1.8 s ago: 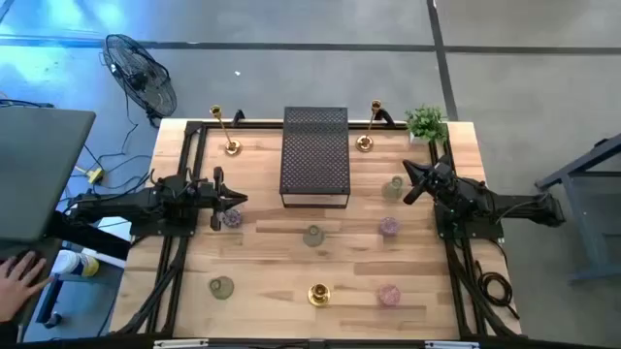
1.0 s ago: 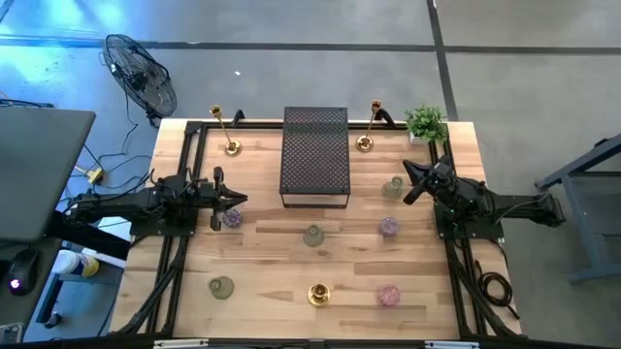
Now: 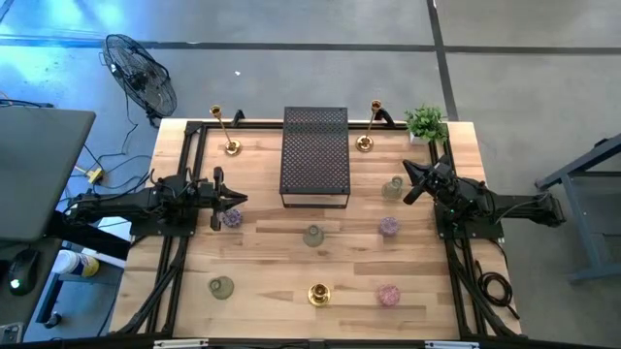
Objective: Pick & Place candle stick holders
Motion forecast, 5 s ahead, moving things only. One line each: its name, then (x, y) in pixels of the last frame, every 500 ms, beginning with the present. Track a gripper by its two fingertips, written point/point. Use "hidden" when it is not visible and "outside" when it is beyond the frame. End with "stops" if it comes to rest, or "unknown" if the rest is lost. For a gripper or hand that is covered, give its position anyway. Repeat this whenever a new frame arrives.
tall gold candlestick: (369, 128) (369, 128) (369, 128) (369, 128) (369, 128) (369, 128) (369, 128) (368, 128) (367, 124) (361, 106) (354, 91)
robot's left gripper: (247, 198)/(247, 200) (247, 198)/(247, 200) (247, 199)/(247, 200) (248, 194)/(248, 194) (247, 190)/(247, 190) stops
robot's right gripper: (404, 161)/(404, 161) (404, 161)/(404, 161) (413, 151)/(413, 151) (424, 142)/(425, 142) (408, 149)/(408, 149) (374, 161)/(374, 161) (374, 133)/(378, 131) (366, 122)/(376, 117) (366, 115)/(367, 114) (370, 89)/(370, 88) (352, 79)/(353, 78)

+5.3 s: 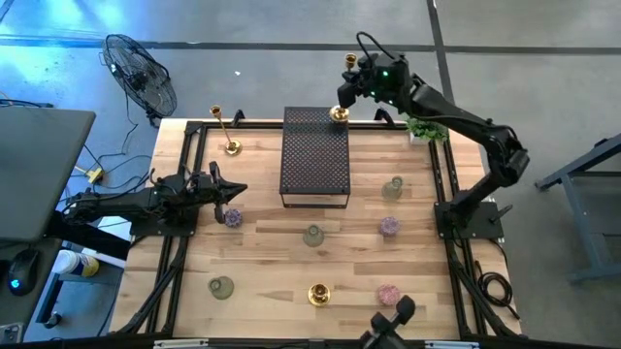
robot's left gripper: (247, 188)/(247, 188) (247, 188)/(247, 188) (247, 188)/(247, 188) (247, 188)/(247, 188) (247, 188)/(247, 188) (247, 189)/(247, 189) (247, 189)/(247, 189) (247, 189)/(247, 189) (247, 190)/(247, 190) (243, 175)/(243, 175) (223, 143)/(228, 146)
robot's right gripper: (344, 75)/(344, 75) (340, 77)/(341, 76) (340, 77)/(341, 76) (340, 77)/(341, 76) (339, 78)/(340, 77) (339, 79)/(341, 77) (336, 77)/(344, 72) (339, 77)/(350, 69) (365, 120)/(369, 116) (364, 153)/(364, 152) (362, 159)/(362, 159)

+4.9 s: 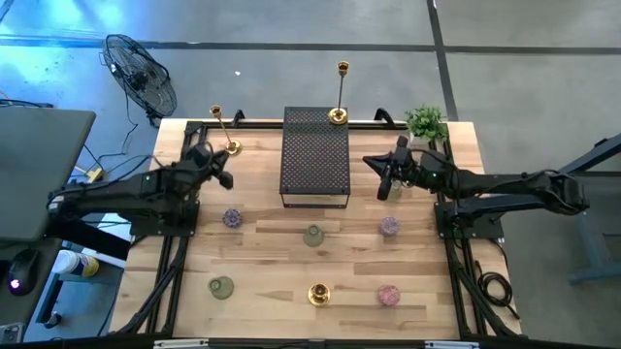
tall gold candlestick: (226, 133) (226, 133) (226, 133) (227, 133) (237, 113) (285, 103) (308, 98) (314, 97) stops
robot's left gripper: (226, 149)/(229, 151) (218, 131)/(228, 134) (223, 118)/(234, 121) (227, 117)/(231, 119) (235, 98)/(235, 98) (292, 92)/(293, 93) (315, 80)/(315, 80) (317, 79)/(318, 80) (316, 79)/(317, 80) (318, 80)/(319, 81) (318, 81)/(321, 84)

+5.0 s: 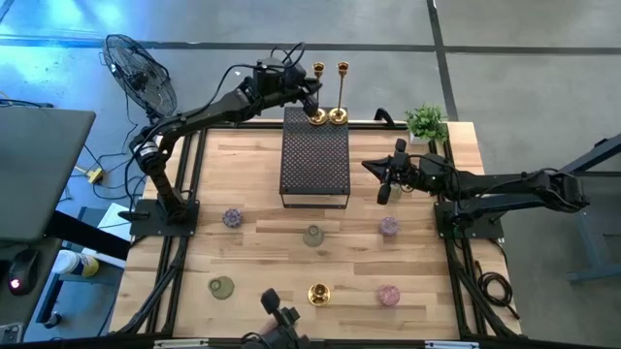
short gold candlestick: (318, 295) (318, 295) (318, 295) (318, 295) (316, 295) (315, 295) (314, 294) (313, 291) (312, 284) (310, 264) (308, 243)
robot's left gripper: (318, 81)/(321, 84) (311, 89)/(315, 95) (302, 162)/(302, 163) (278, 191)/(278, 192) (276, 191)/(276, 191) (276, 192)/(276, 192) (276, 192)/(276, 192) (276, 192)/(276, 192) (276, 195)/(276, 195) (285, 216)/(283, 225) (311, 229)/(308, 243)
robot's right gripper: (362, 162)/(362, 162) (362, 162)/(362, 162) (360, 176)/(360, 176) (353, 253)/(353, 249) (325, 292)/(323, 275) (317, 294)/(314, 284) (317, 297)/(313, 282) (312, 293)/(310, 285) (310, 286)/(310, 285) (308, 244)/(308, 243) (306, 242)/(306, 241)

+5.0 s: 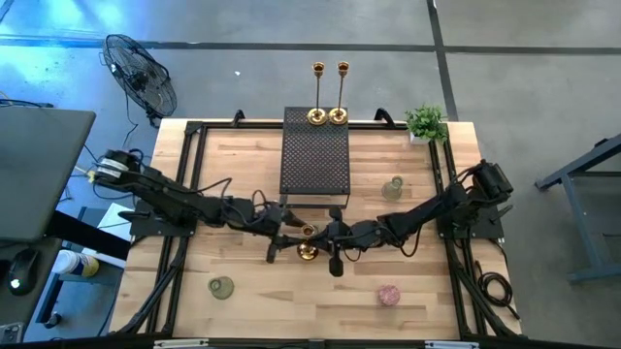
short gold candlestick: (308, 243) (308, 243) (306, 238) (286, 171) (284, 114) (293, 103) stops
robot's left gripper: (311, 229)/(308, 243) (316, 236)/(315, 243) (313, 233)/(312, 236) (287, 155)/(288, 158) (290, 100)/(290, 101) (301, 91)/(302, 92) (300, 90)/(301, 92) (301, 90)/(302, 92) (301, 91)/(303, 93) (300, 90)/(304, 95) (292, 90)/(296, 98)
robot's right gripper: (306, 242)/(306, 241) (306, 242)/(306, 241) (309, 254)/(309, 242) (316, 250)/(317, 242) (314, 243)/(314, 242) stops

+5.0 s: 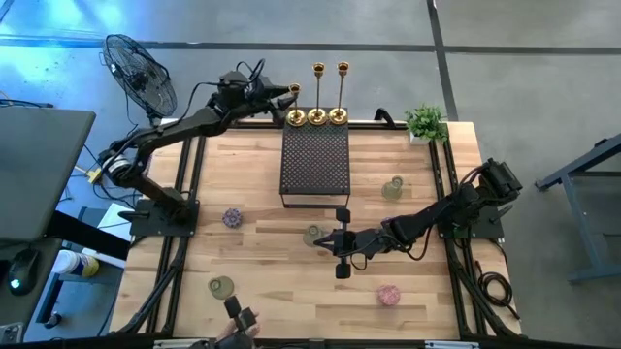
purple glass candle holder: hidden hidden (389, 227) (389, 227) (389, 227) (389, 227) (389, 227) (389, 227) (388, 228) (378, 229) (359, 212)
robot's left gripper: (292, 90)/(296, 98) (276, 134)/(276, 137) (273, 175)/(273, 176) (273, 180)/(273, 180) stops
robot's right gripper: (314, 243)/(314, 243) (314, 243)/(314, 243) (357, 257)/(357, 257) (394, 244)/(404, 237) (383, 234)/(398, 222) (382, 238)/(399, 224) (379, 232)/(397, 218) (379, 232)/(396, 218) (379, 232)/(392, 221) (372, 239)/(384, 227) (349, 195)/(362, 181)

